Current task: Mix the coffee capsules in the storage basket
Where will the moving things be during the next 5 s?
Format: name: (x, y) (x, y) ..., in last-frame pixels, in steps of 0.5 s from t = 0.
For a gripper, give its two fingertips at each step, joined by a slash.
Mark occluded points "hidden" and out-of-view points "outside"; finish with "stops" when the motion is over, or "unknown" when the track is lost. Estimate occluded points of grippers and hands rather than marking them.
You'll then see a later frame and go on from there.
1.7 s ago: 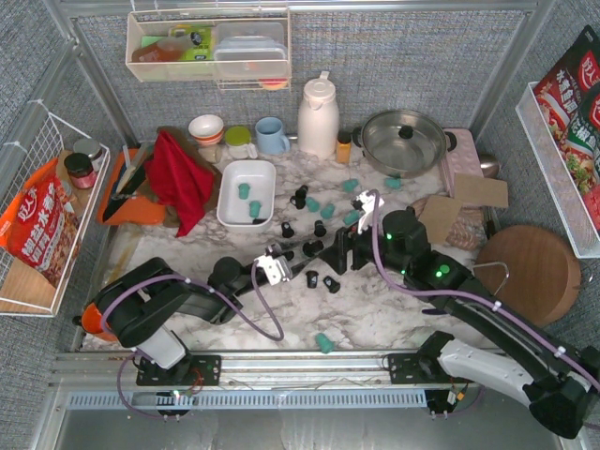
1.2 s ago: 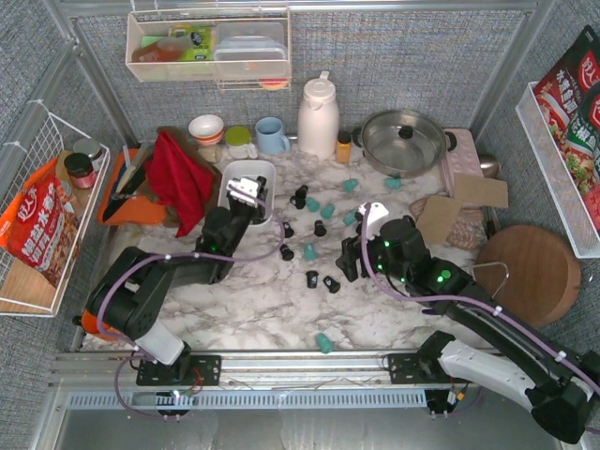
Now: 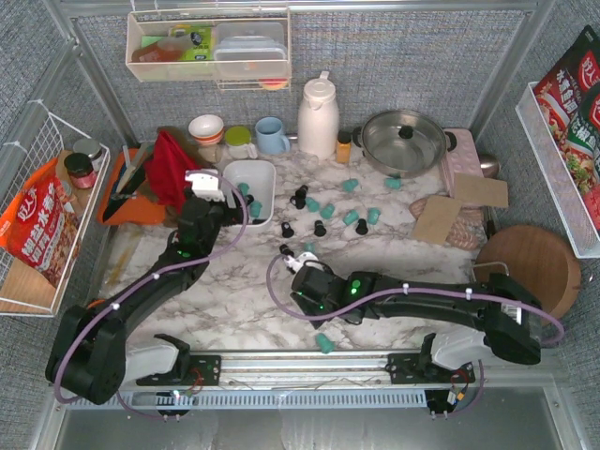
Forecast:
teal coffee capsule: (324, 343) (324, 343) (325, 343) (326, 343) hidden hidden (336, 256) (330, 262) (330, 262) (323, 255) (299, 231)
robot's left gripper: (214, 197)/(246, 197) (215, 207)/(246, 206) (216, 210)/(247, 209) (218, 211)/(248, 210) (224, 212)/(254, 213) (275, 220)/(298, 240) (317, 240)/(327, 274) (328, 242)/(336, 273) (332, 251)/(337, 269) (327, 247)/(333, 265) (301, 222)/(312, 236)
robot's right gripper: (310, 316)/(326, 302) (313, 336)/(326, 324) (314, 344)/(325, 332) (316, 343)/(323, 336) (317, 319)/(324, 314) (342, 250)/(350, 248) (331, 248)/(338, 245) (324, 256)/(329, 253) (325, 256)/(330, 253) (326, 257)/(340, 250) (331, 265)/(347, 256)

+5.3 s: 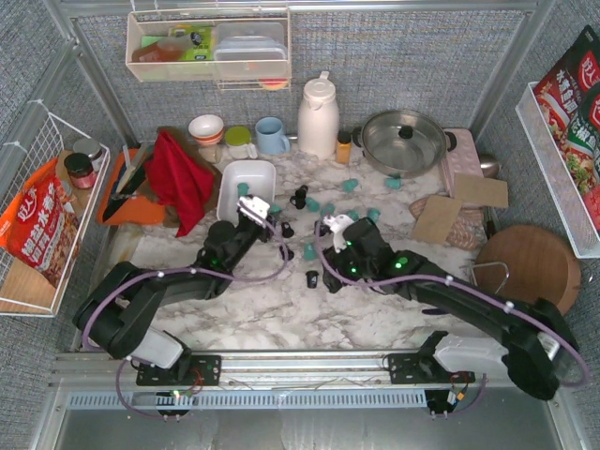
teal coffee capsule: (273, 208) hidden hidden (262, 215) (262, 215) (262, 215) (262, 215) (262, 215) (262, 215) (262, 215) hidden
black coffee capsule: (332, 284) (332, 284) (332, 284) (332, 284) hidden (350, 260) (340, 260) (333, 262) (323, 250) (304, 232) (263, 204)
robot's left gripper: (267, 202)/(281, 211) (248, 191)/(262, 195) (236, 201)/(264, 205) (230, 197)/(259, 198) (252, 207)/(277, 214) (301, 233)/(316, 262) (326, 241)/(337, 276) (332, 242)/(342, 272) (331, 245)/(338, 263) (300, 220)/(313, 233) (250, 197)/(266, 202)
robot's right gripper: (323, 277)/(338, 266) (322, 280)/(337, 268) (322, 284)/(334, 274) (322, 283)/(329, 277) (324, 273)/(330, 269) (345, 253)/(352, 251) (335, 253)/(341, 249) (329, 256)/(334, 252) (326, 255)/(335, 249) (333, 254)/(348, 245) (317, 269)/(332, 259)

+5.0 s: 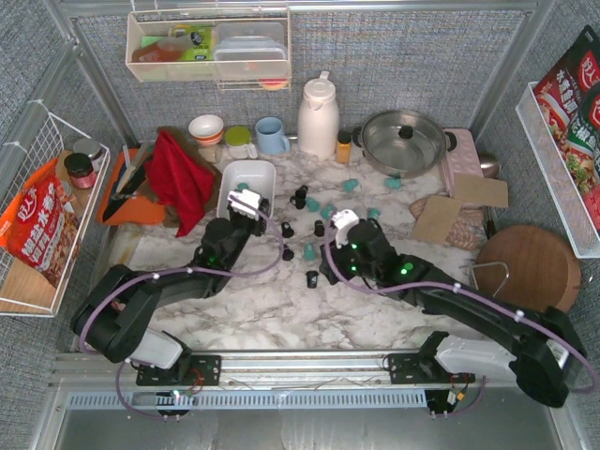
black coffee capsule: (263, 204) hidden hidden hidden hidden hidden (238, 221) stops
black coffee capsule: (312, 278) hidden hidden hidden hidden hidden (313, 264) (312, 256) (287, 222) hidden (262, 182)
robot's left gripper: (254, 197)/(270, 204) (237, 211)/(253, 212) (221, 209)/(250, 207) (223, 205)/(253, 208) (262, 221)/(286, 242) (299, 240)/(310, 274) (314, 246)/(320, 273) (315, 245)/(320, 263) (287, 220)/(298, 233) (251, 192)/(265, 198) (242, 182)/(267, 188)
robot's right gripper: (319, 268)/(334, 258) (311, 277)/(329, 272) (305, 281)/(322, 277) (306, 281)/(316, 279) (312, 270)/(320, 268) (314, 266)/(322, 262) (309, 266)/(316, 262) (309, 262)/(322, 254) (320, 258)/(337, 249) (324, 261)/(341, 253) (322, 270)/(340, 261)

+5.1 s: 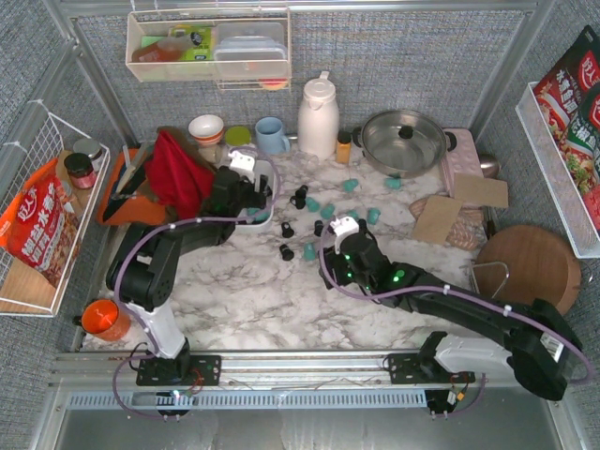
black coffee capsule: (287, 252) (287, 252) (287, 252) (287, 252) (288, 252) (295, 251) hidden (303, 233) (301, 237) (292, 231) hidden
robot's left gripper: (239, 183)/(266, 188) (229, 185)/(259, 189) (234, 197)/(262, 202) (229, 206)/(258, 210) (225, 209)/(254, 212) (235, 212)/(262, 217) (273, 225)/(293, 248) (288, 223)/(305, 253) (297, 226)/(310, 249) (291, 223)/(302, 236) (251, 191)/(266, 196)
robot's right gripper: (320, 271)/(338, 261) (294, 259)/(311, 249) (278, 249)/(292, 241) (278, 248)/(286, 244) (281, 249)/(288, 244) (289, 241)/(296, 238) (299, 229)/(306, 226) (297, 230)/(303, 227) (294, 232)/(300, 229) (301, 228)/(313, 223) (307, 239)/(321, 234)

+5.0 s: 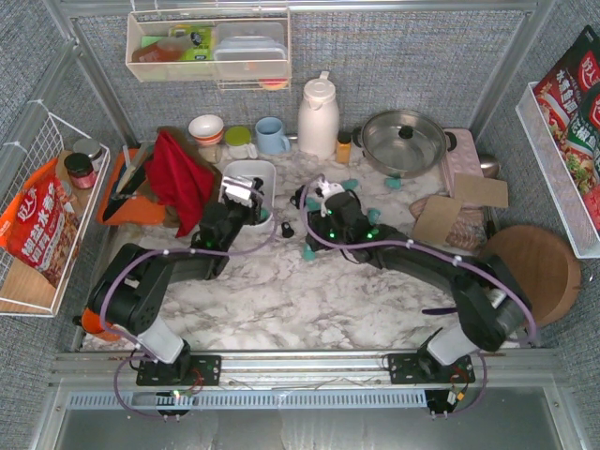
teal coffee capsule: (309, 251) (309, 251) (313, 251) (314, 251) hidden hidden (296, 235) (290, 226) hidden hidden (244, 212)
robot's left gripper: (250, 191)/(264, 196) (237, 200)/(252, 202) (220, 204)/(250, 205) (240, 208)/(268, 219) (280, 226)/(298, 253) (295, 224)/(311, 253) (300, 230)/(309, 246) (282, 208)/(295, 221) (247, 192)/(261, 198) (232, 193)/(259, 201) (237, 195)/(264, 208)
robot's right gripper: (306, 238)/(320, 234) (301, 244)/(315, 240) (304, 251)/(314, 247) (307, 248)/(315, 245) (299, 240)/(306, 237) (293, 240)/(300, 236) (293, 239)/(302, 234) (312, 230)/(326, 226) (293, 225)/(307, 219) (284, 224)/(296, 218) (279, 225)/(290, 220)

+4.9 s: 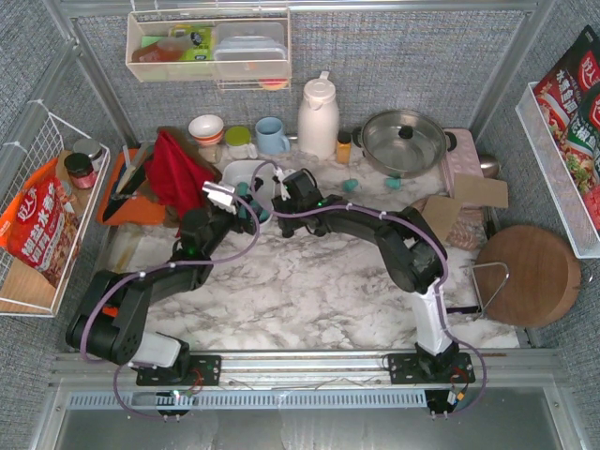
black coffee capsule: (287, 230) (288, 230) (297, 228) (295, 231) (293, 228) (291, 230) (279, 215) (262, 197) stops
robot's left gripper: (235, 195)/(263, 207) (244, 200)/(271, 216) (256, 209)/(281, 229) (278, 214)/(299, 240) (285, 216)/(305, 243) (293, 224)/(303, 238) (280, 213)/(293, 225) (245, 184)/(259, 189) (247, 182)/(263, 186) (245, 185)/(270, 194) (261, 195)/(284, 211)
robot's right gripper: (279, 224)/(290, 219) (281, 228)/(290, 224) (290, 224)/(298, 221) (290, 229)/(297, 227) (289, 226)/(295, 224) (288, 228)/(293, 226) (301, 216)/(315, 212) (315, 210)/(329, 209) (313, 225)/(326, 221) (311, 228)/(323, 225) (313, 228)/(321, 226)

